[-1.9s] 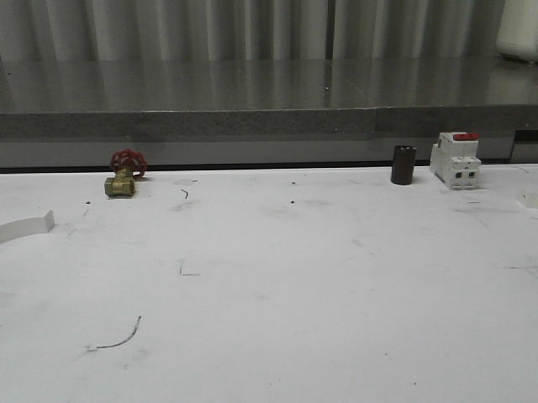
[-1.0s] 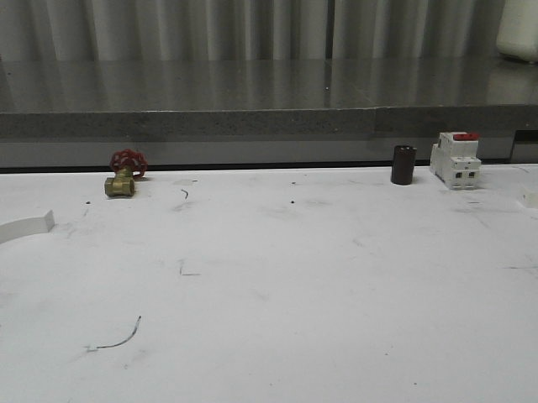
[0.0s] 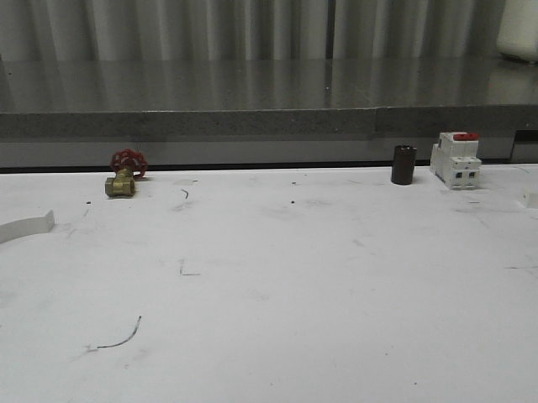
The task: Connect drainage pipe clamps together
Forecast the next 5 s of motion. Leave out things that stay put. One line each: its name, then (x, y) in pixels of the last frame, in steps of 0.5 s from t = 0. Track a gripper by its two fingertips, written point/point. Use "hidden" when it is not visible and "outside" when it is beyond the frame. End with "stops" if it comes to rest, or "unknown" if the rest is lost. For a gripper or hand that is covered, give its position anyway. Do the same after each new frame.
white half-ring pipe clamp: (10, 241) (10, 241) (10, 241) (10, 241) (10, 241) (10, 241) (10, 240) (22, 227) (81, 228) (152, 233) (206, 239)
robot's left gripper: outside outside outside outside outside outside outside outside (98, 178)/(109, 177) (198, 228)/(209, 225) (180, 228)/(192, 226)

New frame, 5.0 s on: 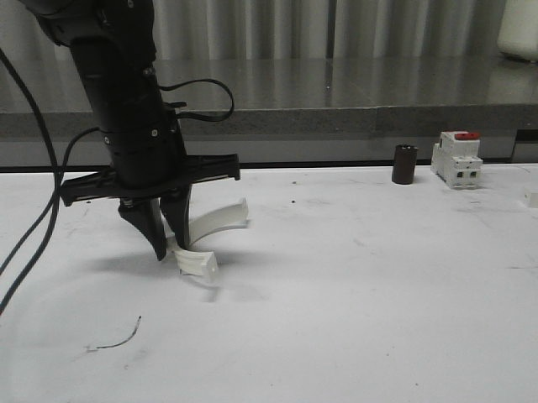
white half-ring pipe clamp: (205, 239) (202, 251) stops
robot's left gripper: (179, 228)/(191, 226) (169, 230)/(198, 224) (170, 151)/(206, 148) (68, 37)/(75, 38) outside outside outside outside outside outside outside

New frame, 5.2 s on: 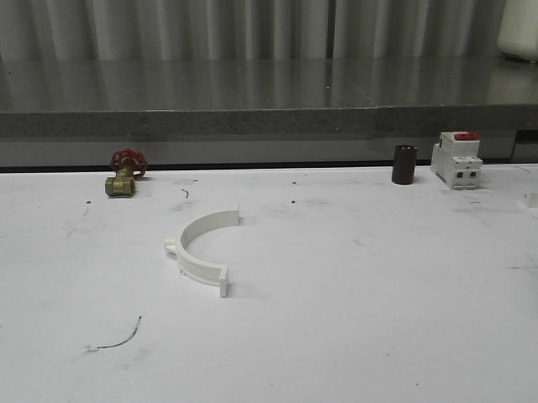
white half-ring pipe clamp: (532, 199) (532, 199) (532, 199) (533, 199) (534, 200) (508, 190) (385, 212) (308, 195) (279, 221) (270, 242) (267, 245)
robot's right gripper: outside outside outside outside outside outside (408, 214)/(429, 214) (324, 198)/(344, 199) (292, 222)/(312, 224) (287, 245)/(307, 247) (285, 244)/(305, 246)

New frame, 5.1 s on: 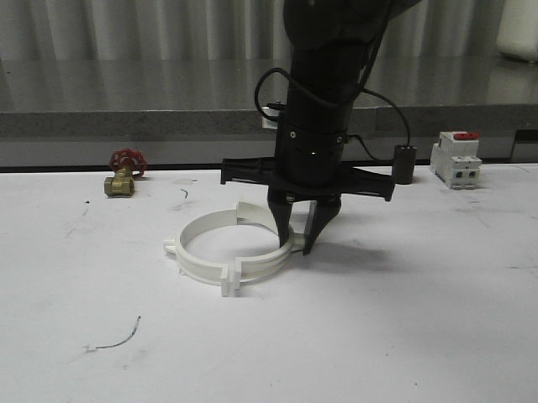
robot's right gripper: (285, 244)/(305, 246) (284, 244)/(305, 246) (279, 243)/(308, 247) (283, 217)/(322, 222) (348, 110)/(348, 110) outside outside outside outside stops

